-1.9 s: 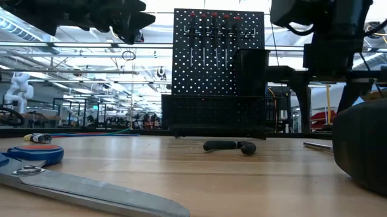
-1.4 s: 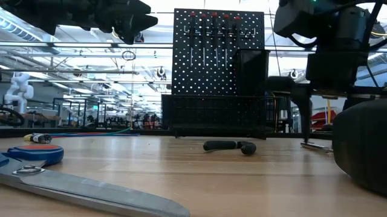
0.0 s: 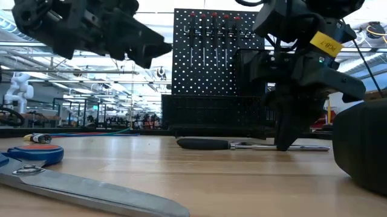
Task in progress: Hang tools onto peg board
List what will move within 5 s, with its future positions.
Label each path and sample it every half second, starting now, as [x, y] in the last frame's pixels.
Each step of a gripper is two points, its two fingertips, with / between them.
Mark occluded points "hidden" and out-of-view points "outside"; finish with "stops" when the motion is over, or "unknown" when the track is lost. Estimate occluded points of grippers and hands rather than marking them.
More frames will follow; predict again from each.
silver metal wrench: [280, 147] [261, 131] [228, 68] [216, 51] [216, 55] [217, 57] [220, 58] [229, 40] [252, 12] [258, 26] [261, 41]
robot's left gripper: [170, 45]/[162, 39] [168, 23]/[168, 22] outside [170, 20]/[170, 20] [175, 26]/[175, 26] [182, 31]/[182, 31] [189, 31]/[189, 31] [163, 11]/[163, 10] [155, 15]/[155, 14] [158, 24]/[158, 24] [158, 25]/[158, 24]
robot's right gripper: [278, 158]/[277, 158] [262, 146]/[262, 145] [215, 46]/[215, 46] [214, 63]/[214, 63] [213, 63]/[213, 63] [214, 63]/[214, 63] [214, 64]/[214, 64] [223, 44]/[223, 44] [251, 16]/[251, 16] [260, 16]/[260, 16] [256, 32]/[256, 32]

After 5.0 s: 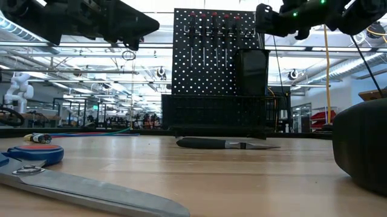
black-handled needle-nose pliers: [227, 144] [227, 144] [227, 144] [227, 144] [227, 144] [227, 144] [227, 144] [227, 144] [228, 138] [237, 109] [238, 78]
robot's left gripper: [158, 25]/[158, 24] [158, 25]/[158, 25] [158, 26]/[158, 25] [158, 29]/[157, 28] [155, 29]/[154, 29] [188, 42]/[187, 42] [189, 48]/[187, 47] [192, 56]/[187, 52] [192, 68]/[188, 64] [190, 67]/[187, 63] [192, 80]/[190, 75]
robot's right gripper: [256, 32]/[256, 32] [258, 48]/[260, 48] [259, 50]/[267, 50] [262, 26]/[272, 30] [250, 19]/[247, 35] [254, 66]/[250, 81] [232, 122]/[233, 122] [233, 157]/[233, 151] [239, 167]/[239, 165] [244, 115]/[245, 113] [247, 76]/[250, 74]

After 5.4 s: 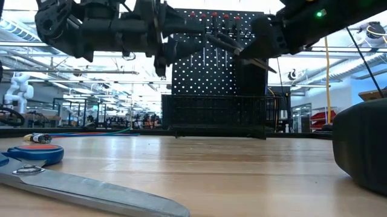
black-handled needle-nose pliers: [239, 52] [229, 53] [219, 53] [212, 55] [208, 66] [208, 58] [209, 50] [208, 51] [208, 52] [206, 58] [229, 46]
robot's left gripper: [203, 45]/[205, 29] [202, 48]/[205, 32] [201, 51]/[205, 36] [202, 49]/[203, 46] [200, 61]/[201, 60] [197, 41]/[196, 39] [197, 36]/[195, 34] [193, 47]/[191, 45] [197, 35]/[195, 33] [197, 47]/[195, 45] [200, 66]/[199, 59]
robot's right gripper: [242, 61]/[245, 60] [227, 54]/[230, 54] [213, 61]/[216, 61] [211, 62]/[214, 62] [204, 59]/[216, 59] [216, 26]/[221, 39] [200, 7]/[203, 28] [200, 10]/[205, 28] [188, 25]/[192, 45] [192, 42]/[192, 45] [201, 25]/[202, 27]

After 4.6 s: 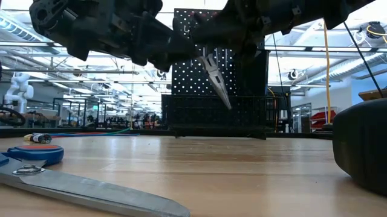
black-handled needle-nose pliers: [206, 59] [235, 43] [240, 38] [225, 37] [219, 36] [220, 34] [206, 49] [191, 57] [198, 33] [207, 38] [211, 43]
robot's left gripper: [199, 51]/[195, 47] [199, 67]/[198, 59] [197, 67]/[194, 59] [200, 52]/[199, 42] [199, 43]/[198, 42] [192, 19]/[192, 19] [194, 16]/[193, 16] [190, 14]/[189, 14] [190, 16]/[187, 13] [187, 35]/[184, 33] [182, 46]/[178, 44]
robot's right gripper: [192, 43]/[192, 45] [211, 21]/[212, 23] [240, 15]/[240, 17] [224, 7]/[224, 10] [217, 21]/[217, 24] [217, 17]/[217, 20] [201, 35]/[201, 37] [181, 38]/[182, 41] [189, 25]/[189, 28] [203, 19]/[203, 22] [203, 24]/[203, 26]

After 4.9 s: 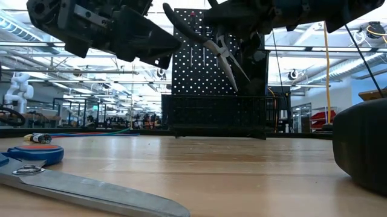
black-handled needle-nose pliers: [210, 42] [212, 45] [213, 46] [213, 43] [211, 48] [211, 56] [206, 53] [205, 52] [206, 51] [205, 52] [205, 54]
robot's left gripper: [180, 44]/[176, 42] [190, 67]/[181, 64] [197, 36]/[185, 28] [193, 32]/[188, 29] [190, 21]/[187, 20] [195, 40]/[194, 40] [195, 36]/[195, 36] [195, 31]/[195, 31] [195, 30]/[196, 30] [196, 33]/[196, 33] [196, 35]/[196, 34]
robot's right gripper: [203, 23]/[202, 26] [203, 27]/[203, 30] [204, 29]/[204, 31] [203, 27]/[203, 30] [203, 25]/[203, 32] [215, 23]/[216, 37] [221, 59]/[224, 70] [208, 69]/[212, 75] [198, 71]/[203, 75] [199, 77]/[200, 78] [199, 76]/[201, 78]

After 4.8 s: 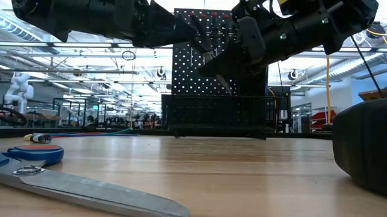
black-handled needle-nose pliers: [205, 52] [204, 58] [203, 65] [203, 72] [225, 42] [247, 12] [256, 20] [255, 41] hidden hidden hidden
robot's left gripper: [196, 35]/[196, 34] [196, 49]/[196, 48] [195, 52]/[195, 51] [192, 57]/[195, 55] [184, 57]/[187, 53] [182, 57]/[185, 53] [182, 58]/[185, 54] [182, 59]/[185, 55] [182, 59]/[185, 55] [182, 59]/[185, 55] [184, 57]/[180, 51]
robot's right gripper: [199, 76]/[201, 78] [197, 74]/[201, 76] [199, 79]/[201, 80] [200, 80]/[202, 81] [214, 67]/[216, 68] [247, 6]/[250, 7] [249, 20]/[252, 21] [257, 43]/[260, 44] [255, 45]/[263, 48] [257, 36]/[271, 41] outside/[252, 11]

